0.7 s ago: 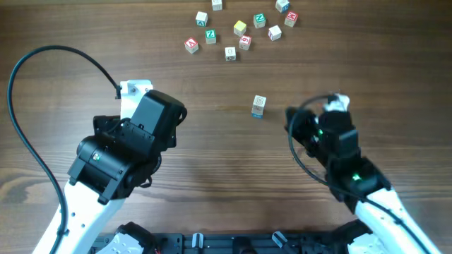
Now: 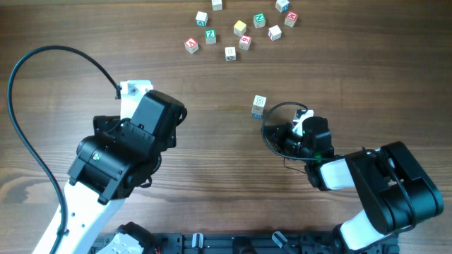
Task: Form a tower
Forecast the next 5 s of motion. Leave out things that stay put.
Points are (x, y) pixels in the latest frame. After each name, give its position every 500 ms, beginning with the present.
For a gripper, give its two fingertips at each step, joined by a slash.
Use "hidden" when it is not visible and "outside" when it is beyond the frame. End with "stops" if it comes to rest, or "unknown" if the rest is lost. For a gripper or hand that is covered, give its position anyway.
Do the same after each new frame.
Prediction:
robot's right gripper: (264, 130)/(264, 130) (263, 125)/(263, 125) (260, 122)/(260, 122) (257, 121)/(257, 121) (259, 119)/(259, 119) (257, 121)/(257, 121) (258, 120)/(258, 120) (259, 120)/(259, 120) stops

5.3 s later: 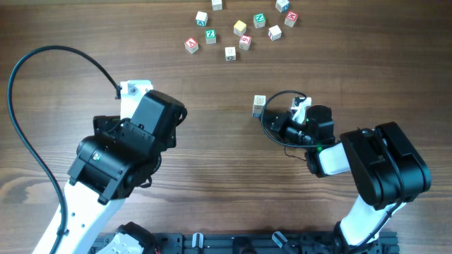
robot's left gripper: (109, 120)/(156, 119) (109, 120)/(156, 119) (109, 120)/(156, 119) (109, 120)/(156, 119) (109, 120)/(156, 119) (109, 120)/(156, 119) (109, 120)/(157, 119) (65, 163)/(104, 142) (105, 140)/(138, 130) stops
robot's right gripper: (262, 118)/(262, 118) (283, 125)/(284, 126) (295, 151)/(321, 150) (340, 134)/(385, 125) (328, 128)/(368, 120) (321, 133)/(357, 127) stops

